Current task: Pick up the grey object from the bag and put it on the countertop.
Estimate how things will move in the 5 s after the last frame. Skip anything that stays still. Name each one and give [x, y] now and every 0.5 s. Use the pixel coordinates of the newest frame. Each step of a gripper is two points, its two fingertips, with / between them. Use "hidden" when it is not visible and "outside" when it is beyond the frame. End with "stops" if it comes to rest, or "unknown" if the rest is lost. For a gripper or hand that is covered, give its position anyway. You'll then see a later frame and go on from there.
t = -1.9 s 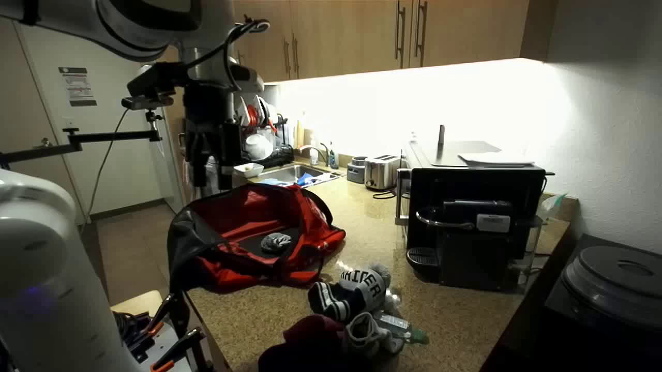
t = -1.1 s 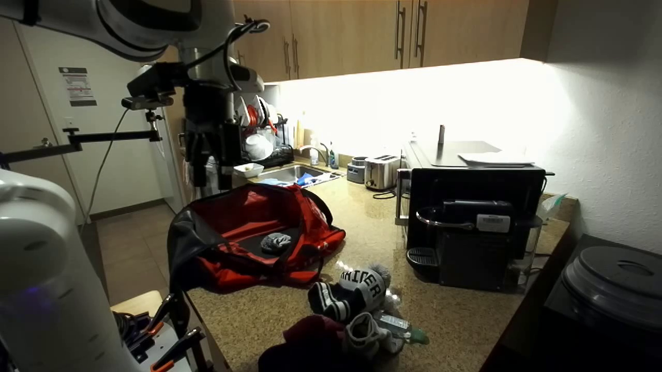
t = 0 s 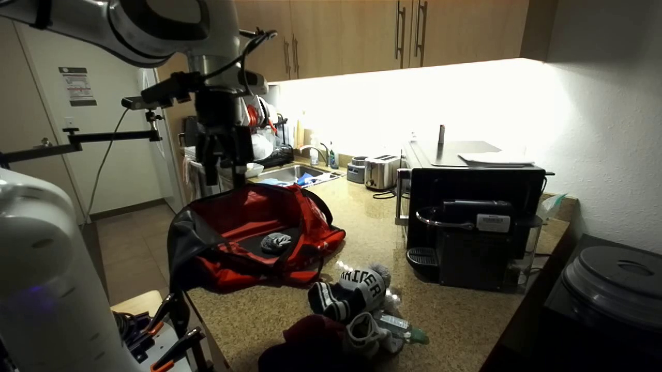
gripper: [238, 187]/[214, 186] [256, 186]/[229, 185] [271, 186]/[245, 186] [284, 191]/[258, 190] [296, 192]/[271, 191] [304, 193]/[280, 192] [300, 200]/[277, 196] [291, 209]/[269, 203] [286, 221]/[265, 214] [282, 230]/[262, 222] [285, 231]/[264, 223]

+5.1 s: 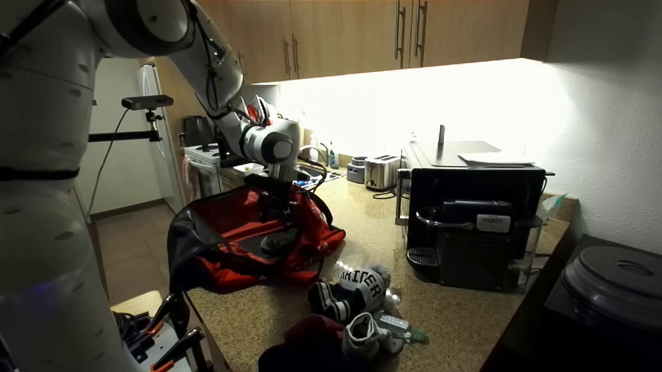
gripper: [285, 231]/[265, 224] [291, 238]/[272, 230] [297, 243]/[278, 235] [296, 243]/[277, 234] [292, 240]/[273, 231] [284, 239]/[266, 229] [278, 241]/[260, 230] [278, 241]/[260, 231] [278, 241]/[260, 231] [283, 245]/[263, 236] [292, 242]/[273, 234]

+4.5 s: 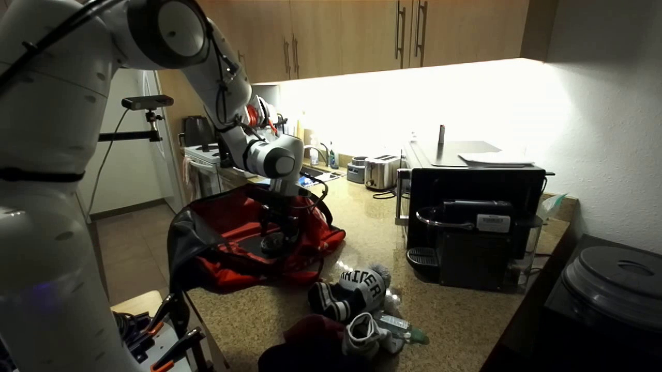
grey balled-up sock: [276, 242] [276, 242] [276, 242] [277, 243] [277, 244] [279, 245] [276, 234] [277, 215] [289, 204] [306, 202] [319, 208]
gripper: [283, 246]/[264, 237] [293, 241]/[273, 233] [294, 234]/[275, 226] [292, 241]/[273, 231] [288, 248]/[273, 240] [285, 245]/[278, 242] [279, 235]/[276, 234] [275, 214]/[271, 212] [292, 199]/[289, 198] [307, 199]/[304, 198] [320, 206]/[318, 205]

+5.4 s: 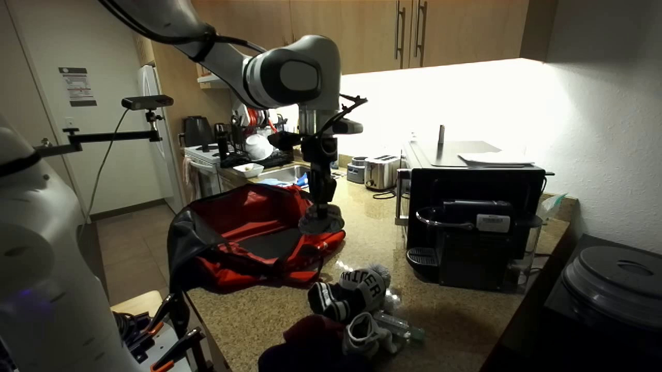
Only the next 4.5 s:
grey balled-up sock: [321, 220] [322, 229] [326, 243] [320, 263] [293, 296] stops
gripper: [322, 218]/[320, 216] [322, 226]/[320, 224] [327, 240]/[325, 238] [327, 254]/[323, 251] [329, 253]/[319, 244] [324, 221]/[308, 214] [303, 194]/[286, 188] [285, 183]/[266, 179] [281, 170]/[260, 167] [280, 162]/[257, 160]

